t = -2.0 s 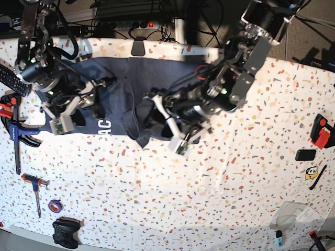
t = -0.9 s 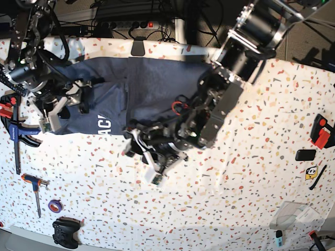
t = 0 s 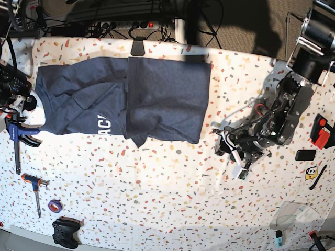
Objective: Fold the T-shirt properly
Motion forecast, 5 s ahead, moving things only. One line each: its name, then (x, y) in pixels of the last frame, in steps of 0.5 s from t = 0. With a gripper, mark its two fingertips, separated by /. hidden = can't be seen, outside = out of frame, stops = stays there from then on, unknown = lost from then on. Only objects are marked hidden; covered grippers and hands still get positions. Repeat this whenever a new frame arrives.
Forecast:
navy T-shirt with white lettering: (127, 98) (127, 98) (127, 98) (142, 100) (158, 102) (173, 103) (184, 103) (184, 102) (181, 101) (180, 101) (178, 102)
robot's left gripper: (228, 155)/(215, 150) (236, 165)/(223, 160) (238, 164)/(225, 159) (246, 153)/(234, 148) (246, 124)/(234, 119) (241, 120)/(229, 115) (241, 120)/(229, 115) (241, 120)/(229, 115) (224, 111)/(215, 105) (220, 94)/(211, 88) (194, 72)/(186, 68)
robot's right gripper: (37, 113)/(26, 114) (59, 104)/(48, 107) (63, 107)/(56, 108) (71, 109)/(71, 109) (132, 133)/(132, 134) (218, 122)/(217, 123) (240, 118)/(238, 120) (262, 126)/(253, 139) (194, 147)/(194, 147) (177, 145)/(177, 146) (171, 133)/(171, 133)

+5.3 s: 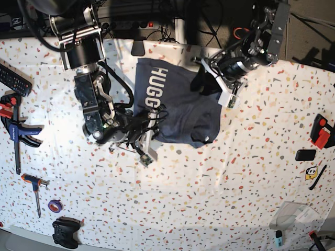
navy T-shirt with white lettering: (177, 102) (184, 119) (188, 122) (189, 121) (188, 120) (188, 119) stops
robot's left gripper: (205, 89)/(198, 86) (212, 129)/(206, 128) (216, 142)/(210, 140) (219, 156)/(212, 154) (215, 120)/(208, 117) (214, 112)/(207, 109) (234, 144)/(227, 141) (277, 123)/(276, 123) (299, 59)/(299, 59) (290, 13)/(290, 13) outside
robot's right gripper: (166, 135)/(166, 136) (161, 115)/(161, 115) (170, 110)/(170, 111) (179, 157)/(178, 157) (170, 161)/(170, 162) (159, 151)/(159, 151) (141, 186)/(141, 186) (101, 125)/(100, 125) (84, 52)/(83, 52) (105, 0)/(105, 0) outside

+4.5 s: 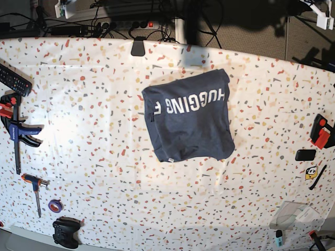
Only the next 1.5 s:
robot's left gripper: (290, 13)/(290, 13) outside outside outside
robot's right gripper: (105, 0)/(105, 0) outside outside outside

